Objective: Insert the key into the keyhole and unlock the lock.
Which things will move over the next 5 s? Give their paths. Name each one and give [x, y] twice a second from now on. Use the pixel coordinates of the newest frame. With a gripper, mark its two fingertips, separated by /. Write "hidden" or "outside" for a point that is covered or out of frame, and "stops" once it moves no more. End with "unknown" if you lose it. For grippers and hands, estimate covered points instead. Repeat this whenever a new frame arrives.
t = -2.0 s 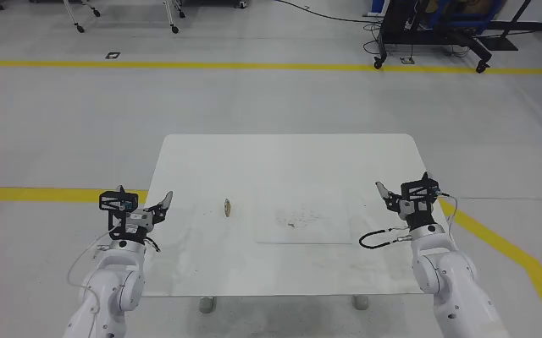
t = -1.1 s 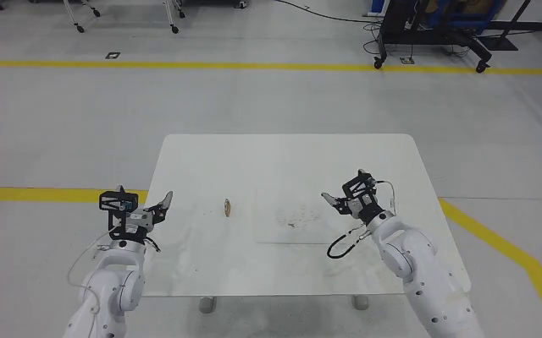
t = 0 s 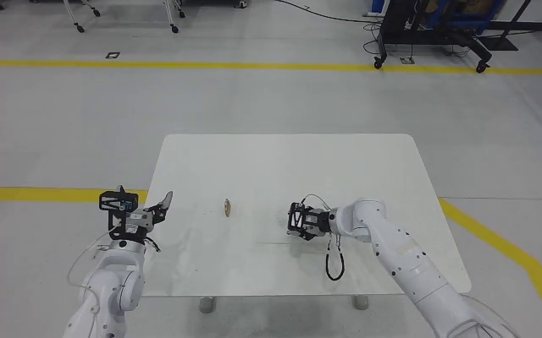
small metal key: hidden hidden [289, 215] [285, 213] [276, 212] [271, 211] [262, 209] [253, 208] [249, 208] stops
robot's left gripper: [122, 188]/[177, 194] [122, 188]/[177, 194] [122, 188]/[177, 194] [122, 188]/[177, 194] [171, 184]/[207, 199] [202, 189]/[220, 209] [228, 204]/[184, 197] [237, 204]/[228, 214] [242, 206]/[240, 213] [245, 209]/[244, 214] [244, 210]/[244, 210]
robot's right gripper: [288, 236]/[291, 213] [288, 222]/[288, 222] [289, 217]/[289, 216] [284, 212]/[284, 212] [277, 212]/[278, 211] [276, 212]/[276, 211] [267, 207]/[267, 207] [261, 202]/[261, 202] [251, 204]/[251, 204] stops

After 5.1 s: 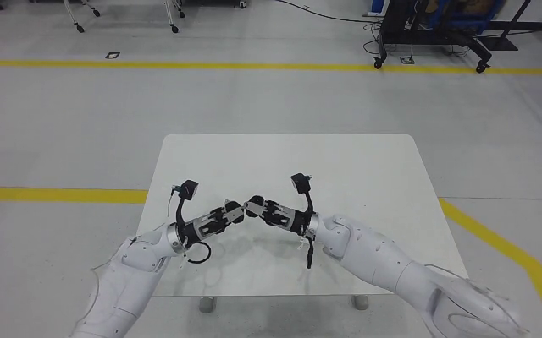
small metal key: [245, 206] [244, 207] [245, 220] [249, 230] [260, 223] [276, 208] [292, 194] [296, 190] stops
brass padlock: [227, 208] [227, 208] [227, 208] [227, 208] [227, 208] [227, 208] [227, 208] [227, 208] [227, 208] [229, 207] [239, 205]
robot's left gripper: [244, 209]/[244, 209] [241, 205]/[241, 205] [245, 223]/[245, 224] [249, 233]/[249, 234] [251, 234]/[251, 235] [249, 228]/[250, 232] [220, 192]/[247, 212] [213, 191]/[247, 207] [222, 197]/[238, 204] [229, 202]/[230, 202] [241, 199]/[241, 200]
robot's right gripper: [246, 204]/[246, 204] [249, 212]/[248, 201] [259, 221]/[259, 208] [254, 233]/[255, 227] [252, 234]/[253, 231] [254, 229]/[254, 229] [296, 194]/[296, 193] [303, 188]/[303, 188] stops

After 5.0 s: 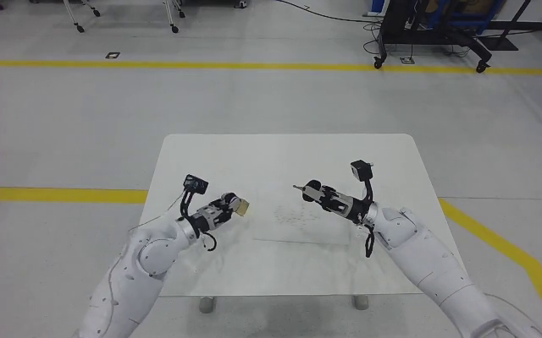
small metal key: [300, 188] [290, 188] [251, 191] [245, 189] [245, 184] [252, 177] [246, 192] [243, 200] [242, 207] [245, 208] [250, 198]
brass padlock: [239, 205] [238, 203] [240, 198] [237, 197] [241, 197] [245, 197] [249, 212] [238, 207] [230, 203] [234, 198] [237, 187]
robot's left gripper: [241, 199]/[241, 200] [235, 195]/[235, 195] [239, 190]/[238, 190] [237, 190]/[236, 189] [240, 194]/[240, 193] [244, 198]/[244, 197] [249, 210]/[249, 210] [232, 192]/[232, 192] [240, 199]/[240, 199] [238, 191]/[238, 191] [242, 176]/[242, 176]
robot's right gripper: [303, 188]/[303, 188] [296, 188]/[296, 188] [252, 192]/[252, 192] [247, 191]/[247, 191] [252, 179]/[252, 178] [257, 176]/[257, 176] [250, 191]/[250, 191] [248, 203]/[248, 203] [245, 208]/[245, 208] [247, 209]/[247, 209] [259, 191]/[259, 191]

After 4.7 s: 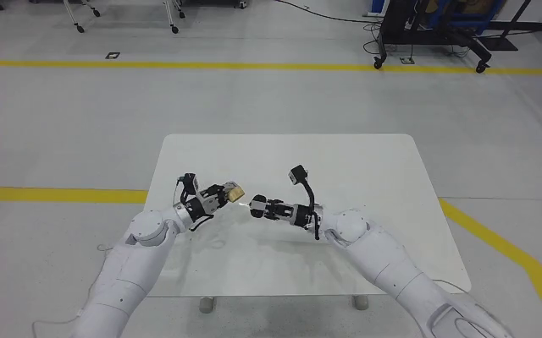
small metal key: [246, 204] [253, 194] [262, 192] [268, 192] [266, 191] [265, 190] [265, 191] [263, 196] [261, 199] [261, 197] [259, 194]
brass padlock: [235, 192] [239, 184] [250, 185] stops
robot's left gripper: [238, 184]/[237, 183] [242, 177]/[242, 176] [252, 179]/[252, 178] [254, 174]/[253, 174] [255, 175]/[255, 175] [254, 175]/[254, 174] [255, 175]/[255, 175] [252, 177]/[252, 177] [254, 179]/[254, 179] [254, 181]/[254, 181] [258, 184]/[258, 183]
robot's right gripper: [250, 203]/[250, 203] [258, 193]/[258, 193] [263, 190]/[263, 191] [268, 190]/[268, 190] [268, 189]/[268, 189] [267, 189]/[267, 189] [266, 189]/[266, 189] [264, 199]/[264, 199] stops

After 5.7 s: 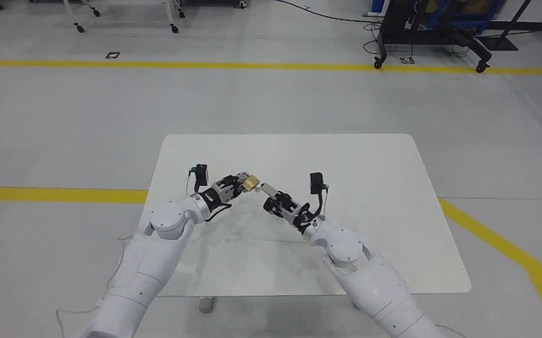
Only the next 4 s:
small metal key: [256, 188] [253, 186] [255, 188] [255, 188] [257, 188] [258, 186] [253, 190] [248, 199] [274, 203]
brass padlock: [249, 181] [247, 177] [249, 180] [250, 180] [251, 180] [252, 179] [248, 181] [248, 188] [268, 196]
robot's left gripper: [250, 175]/[250, 175] [250, 169]/[250, 169] [252, 171]/[252, 171] [253, 172]/[253, 171] [254, 173]/[254, 172] [254, 171]/[254, 171] [251, 169]/[251, 169] [260, 175]/[260, 174] [268, 193]/[269, 193]
robot's right gripper: [264, 184]/[268, 200] [264, 181]/[251, 211] [258, 184]/[249, 201] [254, 187]/[251, 193] [256, 188]/[255, 188] [261, 182]/[261, 183] [272, 172]/[254, 194] [352, 163]/[319, 182] [359, 162]/[324, 180]

